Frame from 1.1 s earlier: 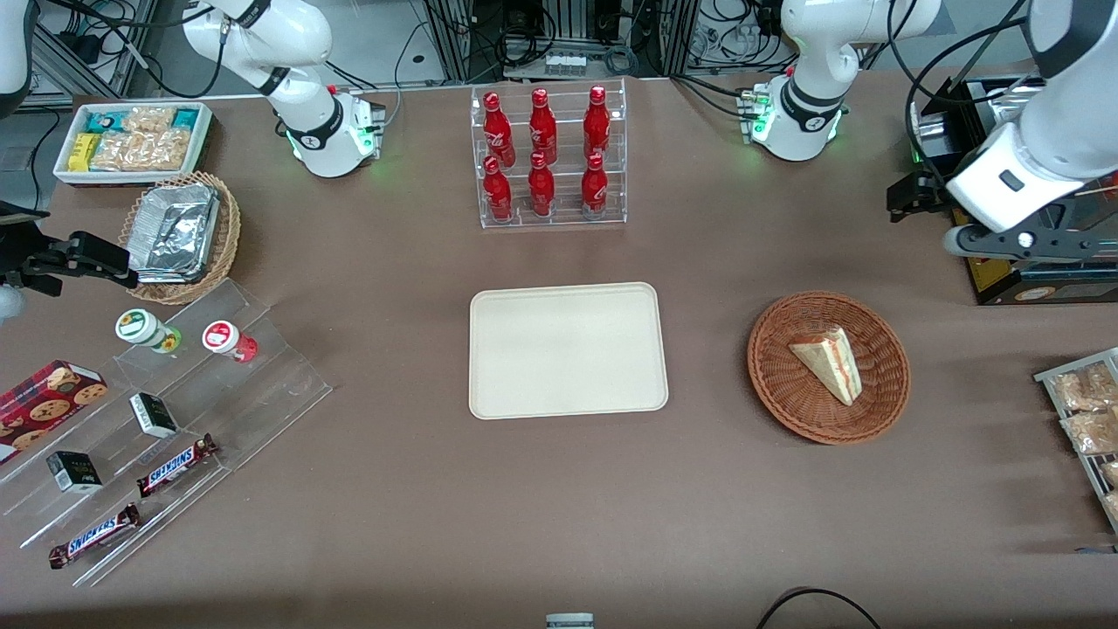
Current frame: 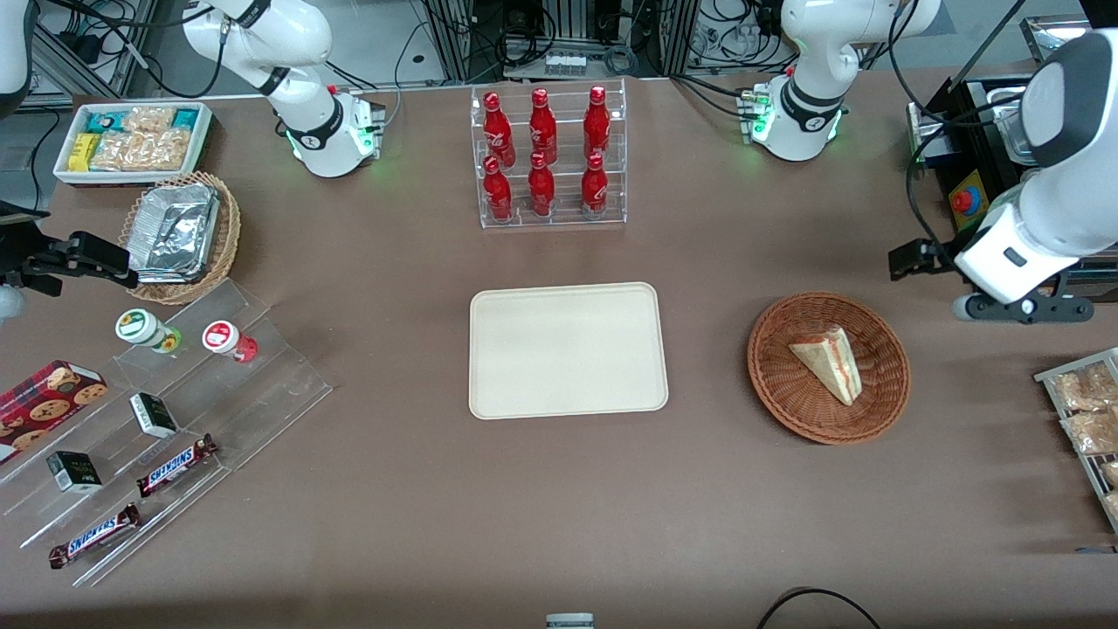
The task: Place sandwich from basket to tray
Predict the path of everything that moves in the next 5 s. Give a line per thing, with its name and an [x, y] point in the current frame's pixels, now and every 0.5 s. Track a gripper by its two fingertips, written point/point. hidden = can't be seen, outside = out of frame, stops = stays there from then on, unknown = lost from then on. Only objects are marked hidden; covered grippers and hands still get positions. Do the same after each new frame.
triangular sandwich: [830, 362] [830, 362] [830, 362] [830, 362] [830, 362] [830, 362] [832, 360] [826, 356] [799, 353] [703, 355] [626, 352]
gripper: [895, 275]/[962, 276] [868, 321]/[927, 316] [847, 345]/[895, 325] [831, 349]/[871, 324] [825, 351]/[862, 324] [815, 361]/[850, 335] [816, 358]/[838, 342] [838, 337]/[850, 329] [798, 332]/[807, 328] [698, 328]/[708, 326] [618, 323]/[628, 323]

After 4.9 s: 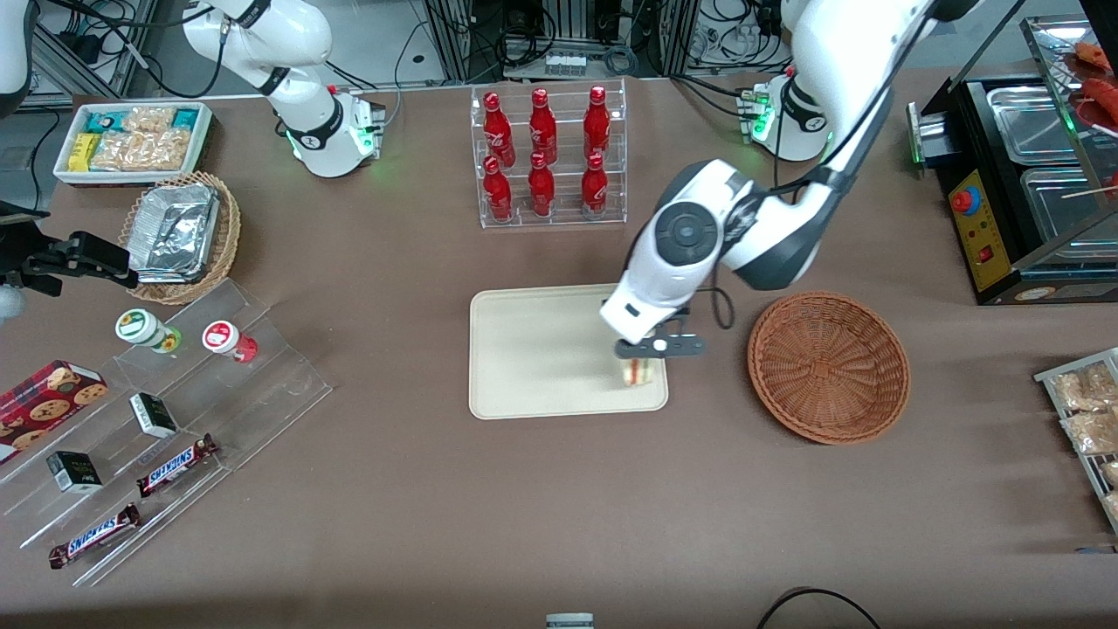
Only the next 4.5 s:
triangular sandwich: [638, 353] [585, 349] [563, 348] stops
gripper: [632, 324]/[642, 324] [580, 322]/[589, 322] [561, 327]/[570, 327] [567, 332]/[576, 332] [562, 333]/[573, 333] [544, 337]/[582, 336] [546, 329]/[599, 326] [610, 340]/[669, 336] [689, 348]/[750, 339] [782, 317]/[848, 315]

